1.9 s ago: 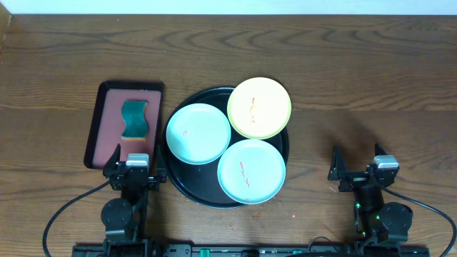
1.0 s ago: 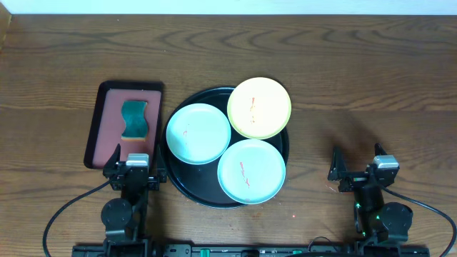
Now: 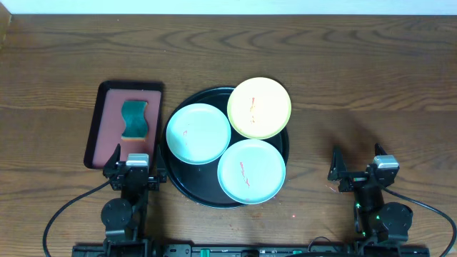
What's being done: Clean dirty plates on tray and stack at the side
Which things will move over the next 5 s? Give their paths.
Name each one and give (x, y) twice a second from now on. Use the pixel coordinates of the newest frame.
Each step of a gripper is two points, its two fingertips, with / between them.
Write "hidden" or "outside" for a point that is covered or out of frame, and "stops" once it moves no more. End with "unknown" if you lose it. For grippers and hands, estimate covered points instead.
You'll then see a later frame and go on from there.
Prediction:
robot's left gripper: (122, 146)/(158, 148) (122, 146)/(158, 148) (122, 146)/(158, 148) (122, 146)/(158, 148) (119, 141)/(156, 144) (109, 117)/(149, 120) (109, 105)/(149, 108) (121, 107)/(156, 108) (98, 109)/(135, 103) (84, 113)/(121, 103) (92, 117)/(127, 109)
robot's right gripper: (336, 147)/(374, 145) (336, 147)/(374, 145) (336, 147)/(374, 145) (336, 147)/(374, 145) (337, 145)/(376, 143) (347, 129)/(390, 126) (337, 97)/(374, 96) (302, 81)/(326, 83) (232, 109)/(248, 110) (224, 132)/(230, 132) (224, 133)/(229, 133)

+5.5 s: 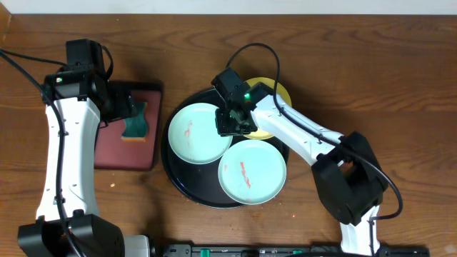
robot's left gripper: (92, 117)/(127, 109) (92, 117)/(127, 108) (92, 116)/(127, 108) (92, 116)/(127, 108) (92, 116)/(127, 108) (92, 116)/(127, 108) (92, 116)/(127, 108) (93, 114)/(128, 106) (103, 115)/(133, 110) (123, 113)/(142, 111) (128, 122)/(142, 119)
robot's right gripper: (222, 131)/(232, 130) (223, 137)/(230, 137) (225, 135)/(231, 134) (230, 136)/(237, 135) stops

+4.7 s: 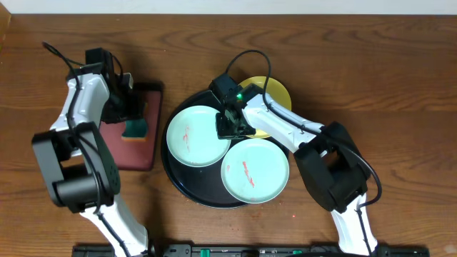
green and yellow sponge: (134, 120) (134, 119) (134, 118) (132, 115) (134, 112) (147, 116) (177, 131) (193, 137) (197, 136) (193, 136) (198, 134)
robot's left gripper: (125, 119)/(142, 116) (130, 121)/(140, 119) (134, 118)/(136, 118) (127, 112)/(129, 112) (126, 112)/(128, 111) (151, 112)/(154, 112) (181, 132)/(183, 132) (186, 138)/(188, 138) (196, 135)/(198, 135) (184, 136)/(186, 136) (201, 134)/(203, 134)

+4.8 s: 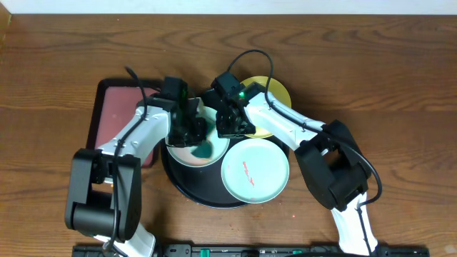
green and yellow sponge: (204, 138) (189, 127) (167, 112) (152, 108) (138, 107) (133, 107) stops
light blue plate: (197, 136) (197, 136) (196, 137) (202, 130) (209, 121) (208, 105) (213, 101) (220, 107) (293, 88) (334, 119) (329, 130)
robot's left gripper: (205, 141)/(207, 141) (187, 126)/(189, 126) (169, 108)/(171, 107) (131, 110)/(133, 109) (129, 106)/(131, 106) stops
robot's right gripper: (229, 135)/(229, 135) (229, 135)/(229, 135) (227, 135)/(227, 135) (225, 129)/(225, 129) (241, 104)/(241, 104) (232, 98)/(232, 98) (233, 97)/(233, 97) (243, 93)/(243, 93) (341, 91)/(341, 91) (366, 133)/(366, 133) (354, 143)/(360, 146)

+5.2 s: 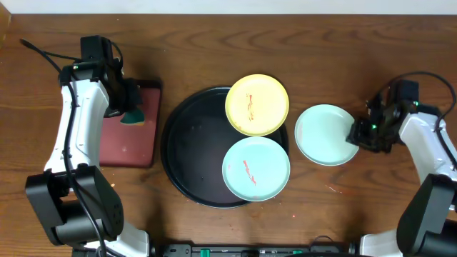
green and yellow sponge: (133, 106) (133, 106) (133, 106) (133, 106) (133, 106) (133, 106) (133, 106) (141, 107) (156, 108) (174, 128) (194, 151)
light blue plate: (256, 169) (256, 169) (253, 169) (248, 170) (245, 169) (237, 164) (207, 144) (205, 151) stops
robot's left gripper: (129, 104)/(131, 103) (129, 104)/(131, 103) (129, 104)/(131, 103) (129, 104)/(131, 103) (129, 104)/(131, 103) (129, 104)/(131, 103) (129, 104)/(131, 103) (130, 104)/(132, 103) (150, 104)/(152, 104) (184, 132)/(186, 132) (195, 152)/(197, 152)
robot's right gripper: (347, 139)/(355, 142) (291, 135)/(301, 135) (279, 160)/(286, 159) (275, 159)/(281, 158) (276, 161)/(282, 160) (268, 162)/(268, 162) (238, 142)/(238, 142) (235, 150)/(240, 150) (236, 154)/(236, 154) stops

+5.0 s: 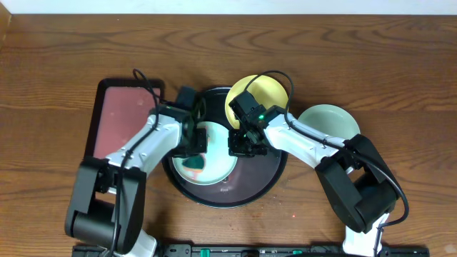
green and yellow sponge: (194, 151) (206, 151) (197, 148) (205, 149) (197, 151) (195, 136) (178, 117) (139, 113) (132, 113) stops
light blue plate: (205, 153) (205, 153) (204, 152) (203, 153) (203, 155) (204, 157) (207, 151) (213, 139) (214, 121) (218, 109) (222, 99)
robot's left gripper: (195, 152)/(197, 152) (207, 152)/(208, 152) (195, 151)/(197, 150) (209, 149)/(211, 149) (188, 154)/(190, 153) (206, 151)/(208, 151) (162, 107)/(164, 106) (125, 109)/(127, 108) stops
robot's right gripper: (235, 154)/(235, 154) (235, 154)/(235, 154) (234, 153)/(234, 153) (234, 153)/(234, 153) (234, 154)/(234, 154) (234, 154)/(234, 154) (234, 153)/(234, 153) (241, 132)/(241, 132) (245, 115)/(245, 115) (238, 101)/(238, 101) (242, 102)/(242, 102)

